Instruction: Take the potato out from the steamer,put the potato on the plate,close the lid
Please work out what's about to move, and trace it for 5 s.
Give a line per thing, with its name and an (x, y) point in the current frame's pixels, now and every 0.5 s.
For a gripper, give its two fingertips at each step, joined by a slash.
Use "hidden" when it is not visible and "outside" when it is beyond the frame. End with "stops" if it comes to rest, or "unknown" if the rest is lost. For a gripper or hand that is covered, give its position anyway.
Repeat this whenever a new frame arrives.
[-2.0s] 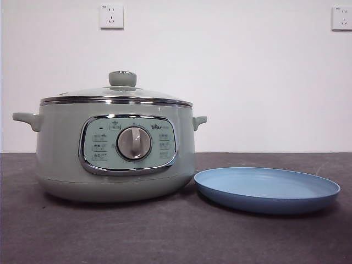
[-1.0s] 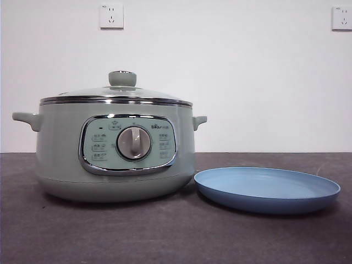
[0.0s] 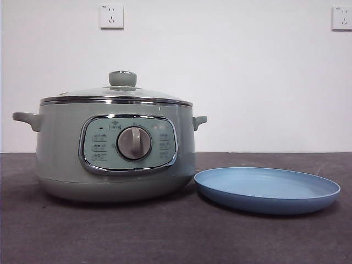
glass steamer lid: (117, 94) (117, 94) (117, 94) (117, 94) (117, 94) (117, 94) (117, 94) (116, 92) (115, 60) (113, 0) hidden
left gripper: outside outside outside outside (92, 26)/(128, 6) (106, 74)/(142, 63) (110, 88)/(140, 85) (111, 83)/(139, 83) (107, 47)/(137, 53) outside outside

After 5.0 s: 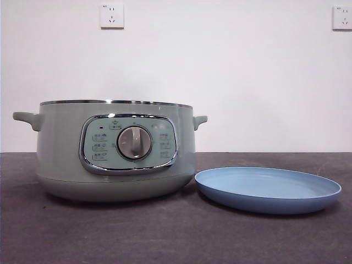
orange-brown potato: hidden hidden hidden hidden (176, 1) hidden (287, 105) (284, 176) stops
right gripper: outside (104, 33)/(147, 56) (95, 113)/(134, 123) (99, 137)/(131, 140) outside outside (264, 108)/(297, 101) (260, 176)/(292, 174) (258, 176)/(293, 175) (254, 169)/(296, 170) (249, 108)/(290, 119)

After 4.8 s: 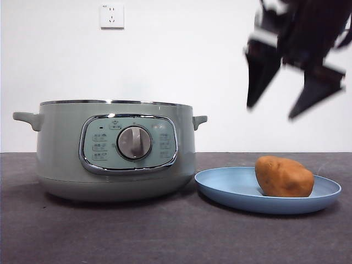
glass steamer lid: hidden (110, 19) (115, 70) (115, 88) (114, 91) stops
left gripper: outside outside (112, 67)/(140, 66) (110, 78)/(138, 78) (110, 82)/(138, 83) (111, 83)/(138, 83) (110, 85)/(140, 84) outside outside outside outside

